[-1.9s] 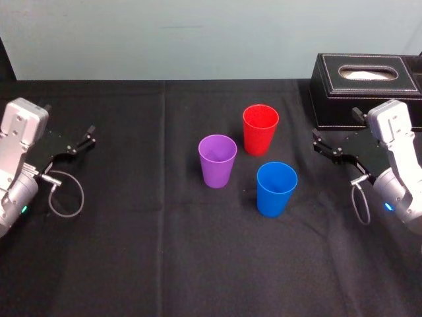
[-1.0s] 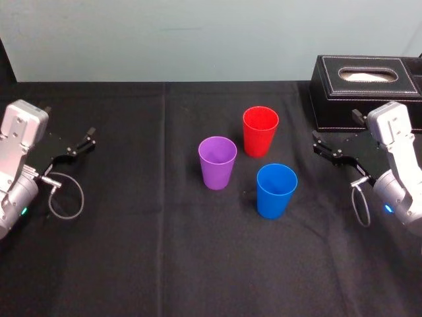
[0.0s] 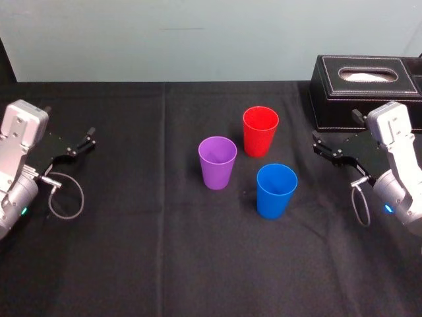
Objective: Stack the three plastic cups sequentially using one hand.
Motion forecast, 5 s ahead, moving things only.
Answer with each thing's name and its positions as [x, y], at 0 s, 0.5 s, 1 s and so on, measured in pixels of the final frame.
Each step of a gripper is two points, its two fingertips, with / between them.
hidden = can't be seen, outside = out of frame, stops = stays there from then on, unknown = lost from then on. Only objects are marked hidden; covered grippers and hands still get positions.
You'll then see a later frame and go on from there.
robot's right gripper: [315, 129]/[352, 110] [315, 129]/[352, 110] [315, 129]/[352, 110] [320, 124]/[358, 105] [323, 151]/[359, 129] [301, 200]/[331, 173] [281, 204]/[309, 178] [265, 199]/[293, 174] [256, 191]/[285, 166] stops

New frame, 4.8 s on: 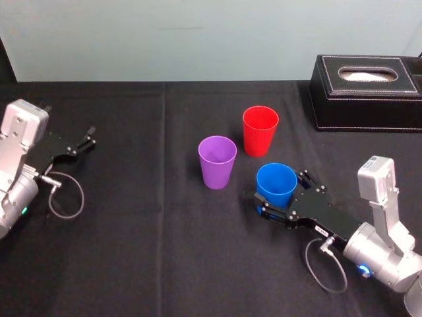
blue plastic cup: [276, 190] [275, 189] [274, 189] [274, 188] [275, 184] [280, 157] [277, 129] [272, 106] [269, 93] [266, 93] [265, 95]
robot's right gripper: [255, 192]/[284, 168] [255, 189]/[284, 165] [254, 190]/[283, 166] [256, 187]/[280, 167] [258, 182]/[280, 165] [262, 153]/[284, 136] [259, 120]/[283, 105] [254, 95]/[277, 82] [252, 83]/[275, 71] [249, 83]/[272, 71] [248, 85]/[271, 73]

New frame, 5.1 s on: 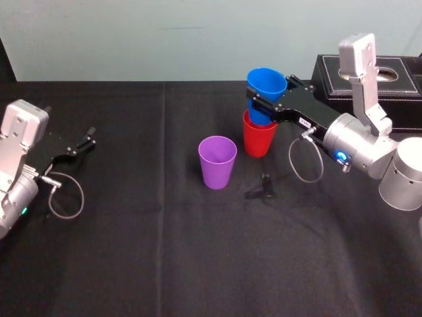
blue plastic cup: [265, 95] [264, 97] [263, 102] [262, 109] [261, 116] [261, 120] [261, 123] stops
robot's right gripper: [249, 85]/[271, 74] [248, 88]/[271, 76] [248, 91]/[270, 80] [246, 101]/[268, 90] [247, 108]/[269, 96] [246, 110]/[268, 98] [245, 111]/[270, 97] [243, 112]/[273, 96] [247, 108]/[277, 90] [244, 164]/[272, 141] [225, 186]/[253, 160]

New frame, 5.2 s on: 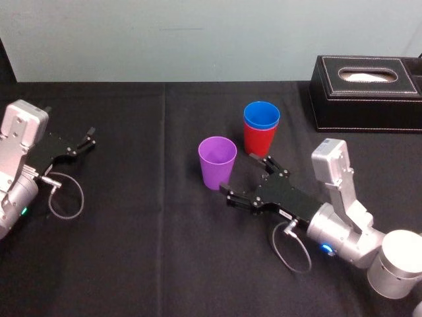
purple plastic cup: [217, 162] [217, 162] [217, 162] [217, 162] [217, 162] [218, 160] [228, 123] [255, 80] [268, 76] [269, 80] [268, 87]
robot's right gripper: [220, 180]/[248, 155] [206, 167]/[235, 142] [197, 160]/[226, 137] [199, 159]/[227, 136] [199, 159]/[227, 137] [202, 156]/[223, 139] [212, 117]/[235, 99] [240, 69]/[264, 54] [252, 68]/[275, 54] [253, 72]/[276, 58] [252, 79]/[275, 66]

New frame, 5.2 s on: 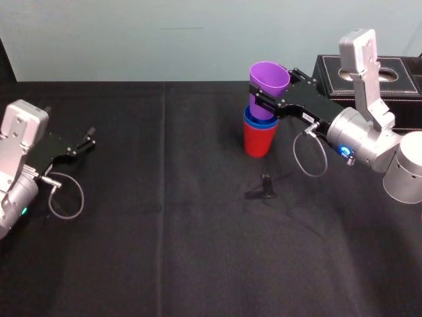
purple plastic cup: [268, 89] [266, 96] [263, 103] [262, 109] [262, 112] [262, 114] [262, 118] stops
robot's right gripper: [252, 81]/[274, 67] [250, 87]/[272, 74] [247, 96]/[269, 82] [246, 101]/[268, 88] [248, 104]/[269, 91] [247, 107]/[269, 93] [244, 109]/[273, 91] [251, 105]/[282, 87] [284, 122]/[321, 108] [307, 131]/[348, 122] [306, 131]/[347, 122]

